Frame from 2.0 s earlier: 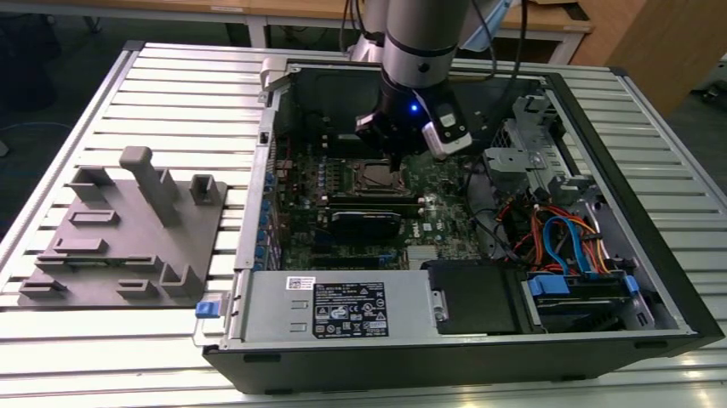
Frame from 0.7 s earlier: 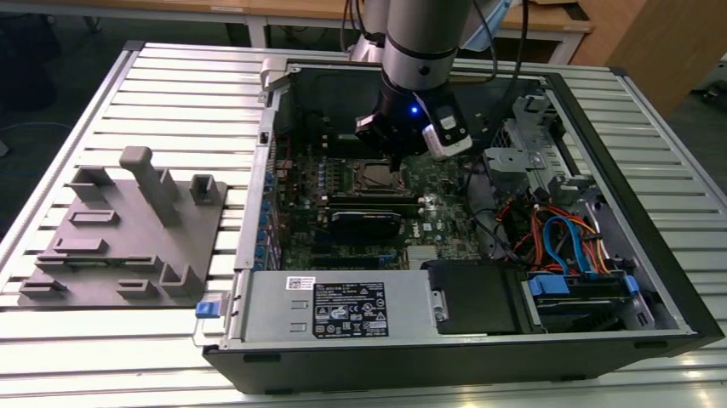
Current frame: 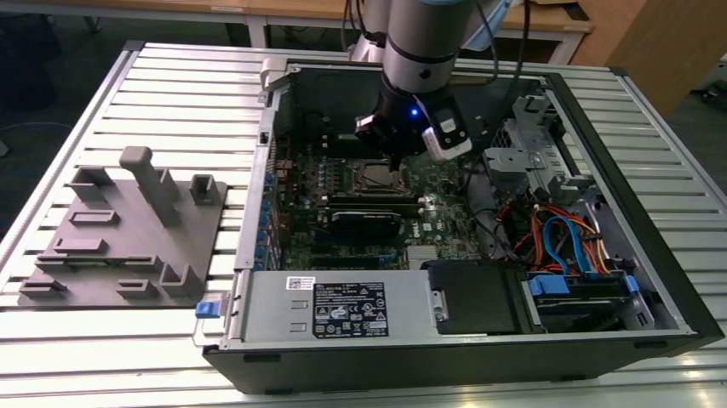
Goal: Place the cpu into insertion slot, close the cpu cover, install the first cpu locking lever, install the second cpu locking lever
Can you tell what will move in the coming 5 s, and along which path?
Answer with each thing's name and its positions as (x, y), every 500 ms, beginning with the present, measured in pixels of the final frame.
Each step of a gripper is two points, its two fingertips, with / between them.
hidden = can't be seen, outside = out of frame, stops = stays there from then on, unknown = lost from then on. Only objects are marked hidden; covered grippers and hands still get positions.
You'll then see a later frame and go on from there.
metal CPU locking lever: (393, 172) (393, 174) (392, 176) (388, 179) (385, 181) (382, 183) (380, 184) (378, 186) (376, 188) hidden hidden
gripper: (391, 173)/(391, 173) (392, 178)/(391, 178) (389, 182)/(389, 182) (383, 184)/(383, 184) (379, 186)/(379, 186) (371, 189)/(370, 189) (369, 193)/(369, 193) (364, 195)/(364, 195) (359, 196)/(359, 196) stops

